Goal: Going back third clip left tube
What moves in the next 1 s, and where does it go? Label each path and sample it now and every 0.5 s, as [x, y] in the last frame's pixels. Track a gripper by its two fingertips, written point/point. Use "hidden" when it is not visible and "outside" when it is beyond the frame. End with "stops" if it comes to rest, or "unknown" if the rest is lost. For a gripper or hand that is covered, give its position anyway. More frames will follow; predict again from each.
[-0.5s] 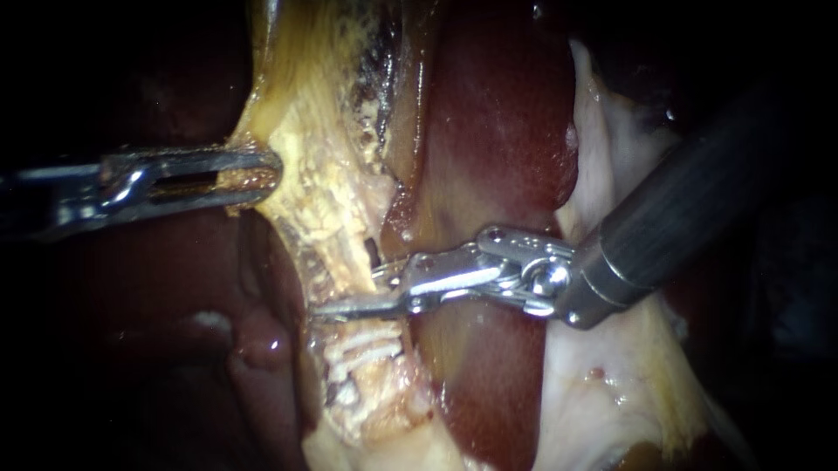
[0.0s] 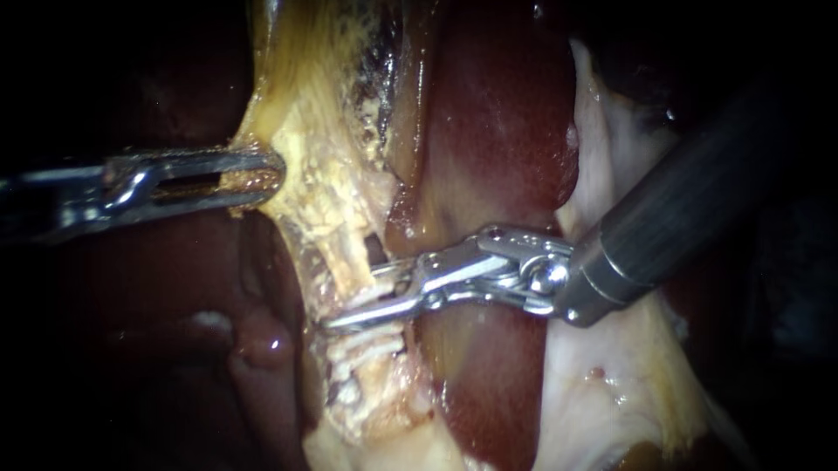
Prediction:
right gripper: [325, 281]/[323, 326] [373, 293]/[392, 358] [448, 264]/[463, 341]

